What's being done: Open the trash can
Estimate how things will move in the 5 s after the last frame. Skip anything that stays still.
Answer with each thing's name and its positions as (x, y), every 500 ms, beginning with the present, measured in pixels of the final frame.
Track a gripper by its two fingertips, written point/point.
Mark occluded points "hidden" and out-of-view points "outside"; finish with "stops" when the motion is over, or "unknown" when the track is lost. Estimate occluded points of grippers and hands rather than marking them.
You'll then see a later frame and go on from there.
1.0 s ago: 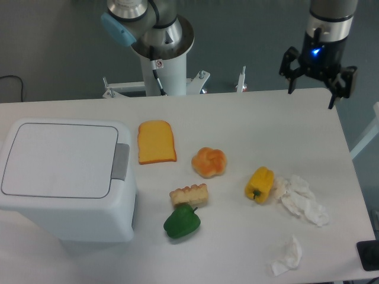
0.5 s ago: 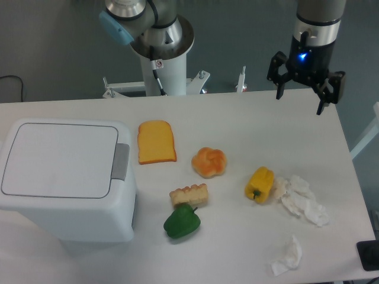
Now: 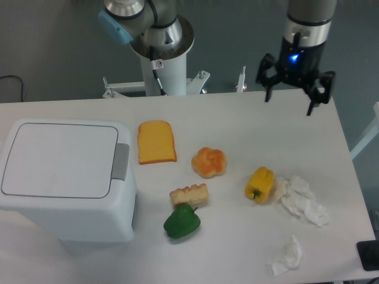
white trash can lid: (60, 160) (60, 160) (60, 160) (60, 160) (60, 160) (60, 160) (60, 160) (60, 160) (55, 157) (13, 136) (10, 139)
gripper: (310, 110)/(272, 98) (271, 124)/(230, 117) (238, 136)/(196, 134) (203, 151)/(160, 148) (184, 163)/(140, 161) (170, 168)/(126, 164) (170, 169)/(126, 166) (170, 170)/(127, 166) (170, 170)/(127, 167) (170, 171)/(127, 168) (175, 169)/(131, 165)

